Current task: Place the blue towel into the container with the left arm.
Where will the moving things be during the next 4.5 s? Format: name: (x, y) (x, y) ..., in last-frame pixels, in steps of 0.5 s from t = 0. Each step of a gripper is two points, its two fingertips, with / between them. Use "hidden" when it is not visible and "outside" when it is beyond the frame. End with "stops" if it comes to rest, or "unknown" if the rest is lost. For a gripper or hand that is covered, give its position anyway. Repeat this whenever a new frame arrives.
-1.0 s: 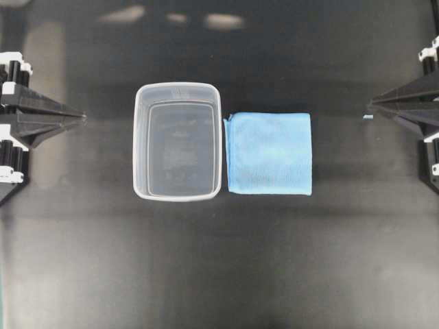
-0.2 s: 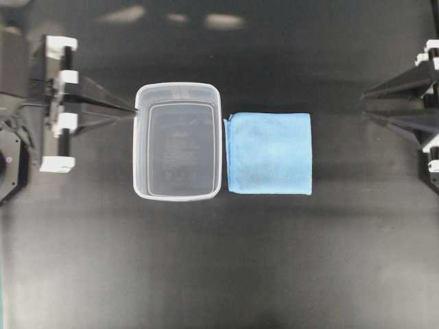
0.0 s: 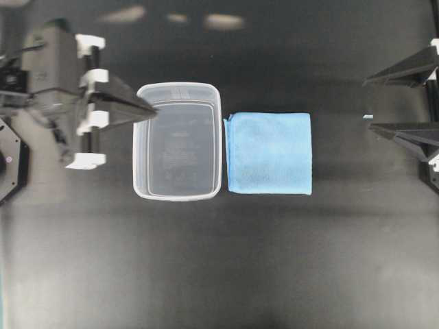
blue towel: (269, 154) (269, 154) (269, 154) (269, 155) (270, 156) (282, 137) (218, 120) (186, 125) (182, 135) (179, 145)
robot's left gripper: (154, 106)/(154, 112) (226, 88)/(229, 140) (267, 113)/(268, 158) (266, 125)/(266, 166) (266, 148)/(265, 166) (280, 137)/(279, 144) (210, 106)/(210, 114) (176, 118)/(175, 125) (173, 115)/(172, 132) (179, 92)/(180, 143)
robot's right gripper: (378, 132)/(371, 74) (401, 128)/(393, 71) (414, 127)/(405, 69) (425, 127)/(415, 68) (424, 127)/(414, 69) (425, 126)/(416, 67) (426, 122)/(418, 63) stops

